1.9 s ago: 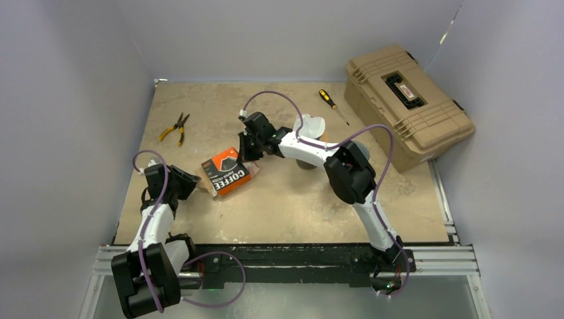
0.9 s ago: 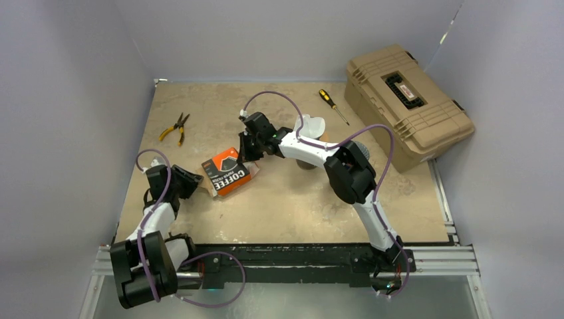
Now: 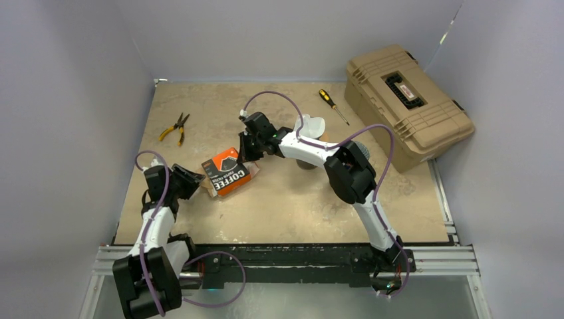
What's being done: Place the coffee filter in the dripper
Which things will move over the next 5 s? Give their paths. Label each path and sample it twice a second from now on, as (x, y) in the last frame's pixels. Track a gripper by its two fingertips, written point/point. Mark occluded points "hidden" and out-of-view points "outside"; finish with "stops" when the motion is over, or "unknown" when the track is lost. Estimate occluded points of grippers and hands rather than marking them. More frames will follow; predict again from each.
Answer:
robot's left gripper: (199, 183)/(203, 176) (198, 182)/(203, 175) (196, 178)/(201, 173) (195, 180)/(200, 173) (198, 180)/(201, 176) (196, 177)/(200, 172) (200, 183)/(204, 178) (199, 181)/(202, 178) (200, 178)/(201, 177) (195, 166)/(195, 165) (193, 175)/(199, 168)

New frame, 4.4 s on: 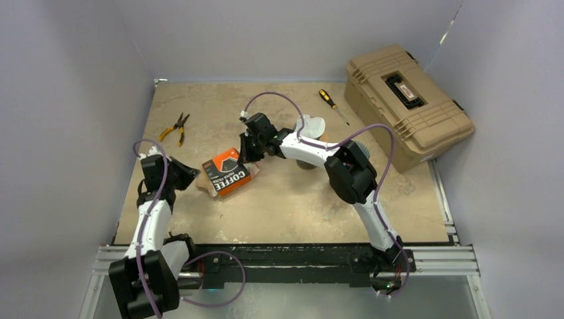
robot's left gripper: (198, 172)/(198, 171) (192, 168)/(195, 165) (195, 183)/(202, 175) (197, 181)/(201, 177) (198, 177)/(200, 175) (196, 170)/(197, 170) (192, 175)/(199, 167) (197, 183)/(204, 176) (197, 177)/(201, 172) (198, 181)/(205, 173) (196, 185)/(205, 175)

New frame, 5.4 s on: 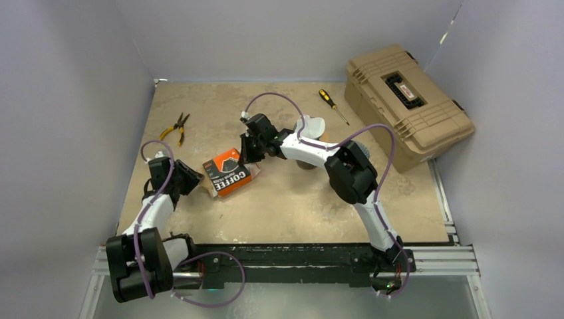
brown paper coffee filter: (214, 179) (214, 179) (214, 179) (214, 179) (214, 179) (214, 179) (214, 179) (210, 176) (201, 161) (199, 151) (213, 141)
robot's left gripper: (198, 181)/(202, 176) (196, 180)/(203, 173) (197, 180)/(203, 173) (198, 178)/(205, 171) (202, 175)/(209, 169) (202, 178)/(205, 175) (204, 178)/(205, 178) (199, 167)/(199, 166) (191, 150)/(192, 150) (190, 142)/(191, 142) (201, 135)/(202, 135)
robot's right gripper: (241, 163)/(241, 163) (241, 163)/(241, 163) (241, 163)/(241, 163) (241, 163)/(241, 163) (241, 163)/(241, 163) (241, 163)/(241, 163) (241, 163)/(241, 163) (241, 162)/(241, 162) (239, 160)/(248, 159) (223, 141)/(243, 136) (219, 119)/(240, 109)

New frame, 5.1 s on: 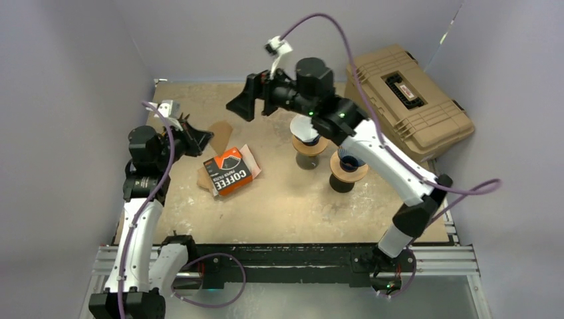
brown paper coffee filter: (219, 138) (267, 159) (287, 170) (289, 171) (291, 172) (291, 173) (291, 173) (291, 174) (291, 176) (291, 174) (290, 168)
robot's left gripper: (212, 133)/(213, 133) (263, 157)/(263, 158) (279, 166)/(279, 168) stops
robot's right gripper: (228, 104)/(249, 92) (271, 107)/(288, 96) (294, 140)/(305, 124) (298, 166)/(303, 152) (298, 171)/(304, 156) (300, 171)/(309, 157) (300, 171)/(310, 158) (301, 169)/(313, 155) (299, 168)/(311, 156) (299, 169)/(311, 154) (300, 166)/(311, 151)

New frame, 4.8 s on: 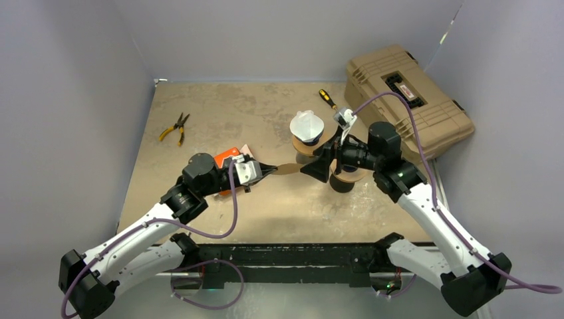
brown paper coffee filter: (290, 168) (291, 168) (292, 168) (294, 169) (295, 173) (297, 175) stops

